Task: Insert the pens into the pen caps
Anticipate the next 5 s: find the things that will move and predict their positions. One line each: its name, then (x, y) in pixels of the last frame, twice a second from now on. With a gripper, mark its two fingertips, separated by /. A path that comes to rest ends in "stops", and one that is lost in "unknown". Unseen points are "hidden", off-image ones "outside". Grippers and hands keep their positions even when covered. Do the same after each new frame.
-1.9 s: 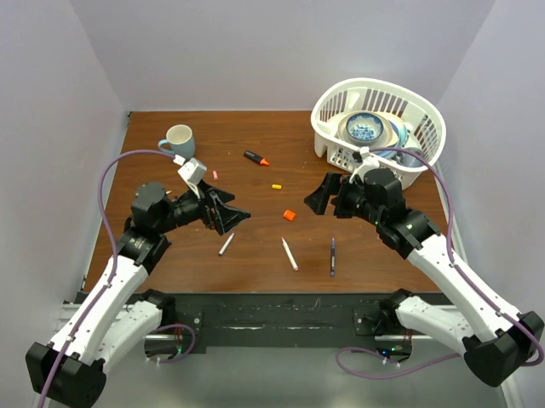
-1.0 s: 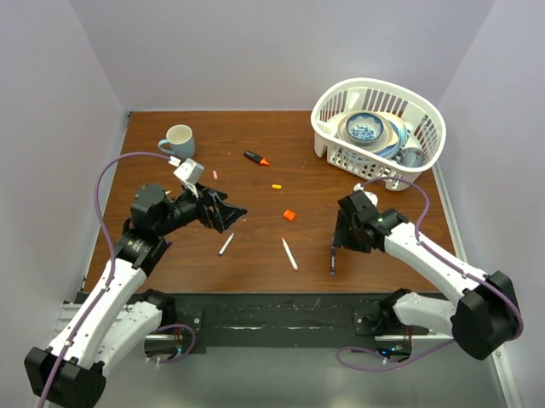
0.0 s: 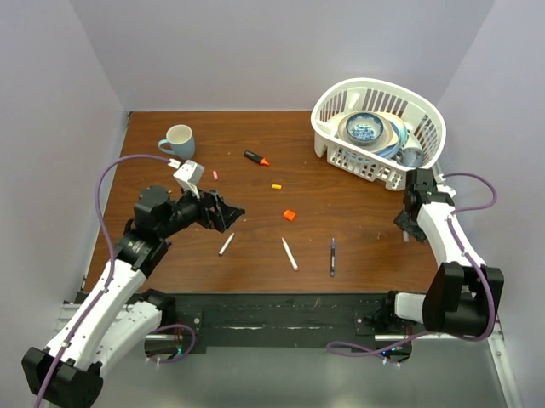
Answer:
clear pen cap: (405, 235) (405, 235) (404, 235) (398, 233) (396, 233) (396, 233) (391, 236) stops
robot's right gripper: (405, 229)/(419, 238) (399, 220)/(412, 229) (396, 226)/(409, 234) (384, 219)/(397, 226) (374, 219)/(387, 226) (383, 219)/(396, 227) (384, 221)/(396, 228) (382, 219)/(394, 225) (395, 222)/(403, 231) (392, 230)/(398, 239) (392, 232)/(394, 235)

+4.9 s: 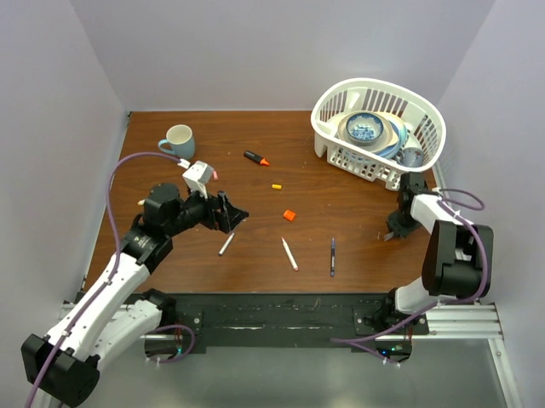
clear pen cap: (389, 235) (386, 229) (394, 209) (397, 209) (399, 209) (396, 212) (391, 215) (368, 215) (336, 210) (308, 200) (304, 196)
blue pen: (333, 257) (333, 257) (333, 257) (333, 257) (333, 257) (318, 255) (307, 253) (305, 248) (296, 242) (287, 238) (290, 238)
robot's left gripper: (226, 202)/(247, 212) (265, 215)/(285, 225) (310, 238)/(329, 248) (317, 245)/(331, 251) (325, 248)/(338, 254) (314, 248)/(321, 252) (303, 254)/(309, 256) (297, 261)/(297, 261) (292, 241)/(292, 241) stops
robot's right gripper: (393, 232)/(395, 235) (389, 224)/(392, 226) (397, 200)/(400, 202) (400, 199)/(403, 202) (403, 200)/(406, 203) (403, 202)/(406, 205) (396, 207)/(398, 209) (374, 210)/(376, 212) (334, 201)/(336, 202) (303, 193)/(305, 194) (305, 184)/(307, 185)

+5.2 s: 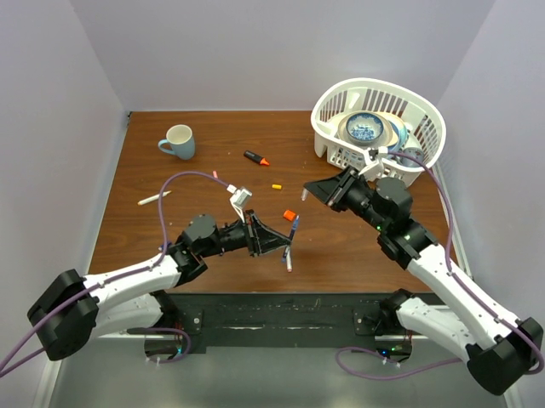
clear pen cap: (305, 195) (304, 204) (307, 208) (306, 209) (307, 208) (308, 206) (310, 206) (312, 211) (314, 215) (316, 211) (319, 204)
blue pen: (290, 238) (293, 238) (295, 237) (297, 236) (298, 235) (299, 235) (301, 234) (302, 234) (305, 236) (308, 234) (311, 228)
robot's left gripper: (289, 240)/(289, 240) (292, 239)/(292, 239) (294, 239)/(294, 239) (296, 237)/(296, 237) (296, 237)/(296, 237) (297, 238)/(297, 238) (299, 235)/(299, 235) (301, 235)/(301, 235) (304, 238)/(304, 238) (306, 241)/(306, 241) (308, 231)/(308, 231)
robot's right gripper: (306, 184)/(308, 185) (306, 194)/(307, 195) (308, 199)/(310, 199) (308, 201)/(309, 201) (310, 199)/(312, 200) (310, 196)/(312, 197) (312, 197)/(313, 197) (314, 200)/(315, 200) (314, 207)/(316, 208) (313, 213)/(315, 214) (307, 223)/(312, 223)

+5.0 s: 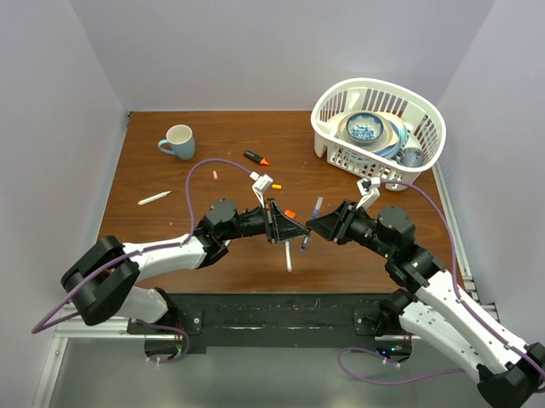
clear pen cap: (319, 203) (320, 196) (319, 191) (318, 194) (316, 196) (314, 199) (319, 201) (323, 203) (315, 203) (309, 200) (288, 181)
blue pen: (311, 227) (311, 221) (312, 215) (309, 217) (307, 219) (305, 222) (311, 223) (315, 223) (307, 224) (301, 220) (283, 201)
robot's left gripper: (308, 230)/(308, 230) (308, 231)/(310, 235) (311, 234)/(311, 234) (309, 233)/(309, 233) (306, 238)/(306, 238) (305, 240)/(305, 240) (309, 239)/(309, 239) (315, 238)/(315, 238) (307, 232)/(307, 232) (302, 231)/(302, 231) (284, 209)/(284, 209)
robot's right gripper: (307, 222)/(311, 222) (309, 215)/(309, 215) (308, 211)/(308, 211) (304, 215)/(316, 213) (305, 202)/(317, 201) (306, 196)/(316, 196) (313, 199)/(313, 199) (319, 202)/(320, 203) (308, 199)/(309, 199) (307, 196)/(309, 196) (302, 192)/(318, 192)

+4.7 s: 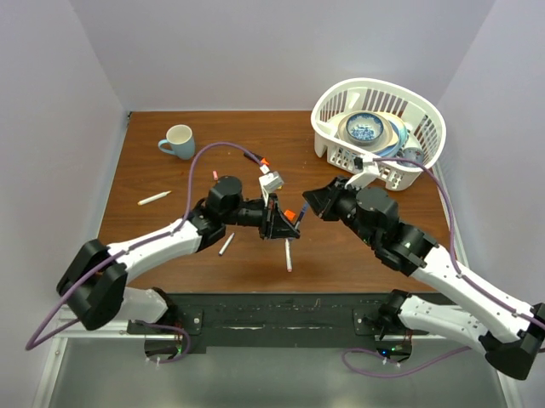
clear pen cap: (307, 201) (277, 171) (263, 205) (263, 211) stops
blue pen: (299, 220) (274, 191) (260, 222) (260, 227) stops
white pen with pink end: (288, 254) (288, 254) (288, 254) (288, 254) (288, 254) (288, 254) (288, 254) (290, 254) (286, 253) (280, 251) (274, 250)
robot's left gripper: (298, 231)/(298, 231) (277, 210)/(277, 210) (259, 238)/(259, 238) (254, 240)/(257, 240) (247, 220)/(260, 220) (238, 214)/(253, 214) (223, 213)/(240, 213) (221, 219)/(238, 219) (237, 226)/(252, 226) (252, 230)/(264, 229) (270, 232)/(278, 232)
robot's right gripper: (304, 195)/(307, 195) (311, 194)/(328, 194) (316, 208)/(336, 208) (317, 208)/(337, 207) (317, 208)/(337, 208) (303, 236)/(316, 235) (293, 257)/(304, 256) (289, 264)/(297, 263) (287, 265)/(289, 264) (276, 259)/(279, 259) (275, 256)/(277, 255)

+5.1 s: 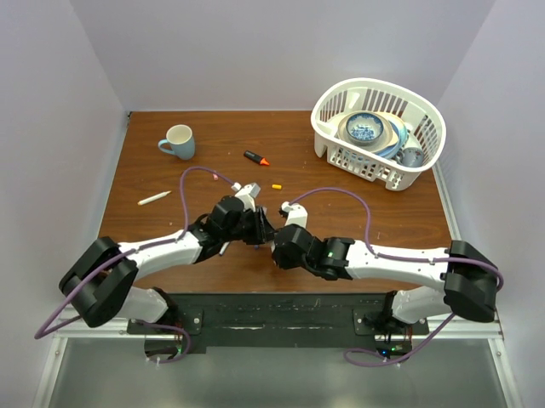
white pen with pink end: (274, 250) (276, 244) (277, 238) (293, 235) (303, 232) (302, 229) (302, 228) (301, 229) (279, 235) (253, 239) (244, 234)
pink pen cap: (215, 176) (215, 176) (215, 176) (215, 176) (215, 176) (215, 176) (215, 176) (216, 180) (224, 189) (238, 189) (240, 195)
robot's left gripper: (276, 235)/(279, 235) (282, 233)/(284, 233) (283, 228)/(286, 229) (236, 184)/(254, 182) (212, 168)/(226, 166) (210, 176)/(222, 174) (211, 174)/(220, 173) (213, 183)/(214, 183) (220, 197)/(221, 197) (237, 186)/(238, 186) (240, 195)/(241, 195)
robot's right gripper: (274, 255)/(276, 254) (273, 255)/(283, 253) (271, 254)/(273, 253) (290, 250)/(292, 249) (296, 248)/(299, 248) (296, 245)/(298, 244) (296, 243)/(298, 242) (300, 243)/(303, 242) (281, 249)/(283, 248) (249, 258)/(251, 257) (239, 253)/(241, 252)

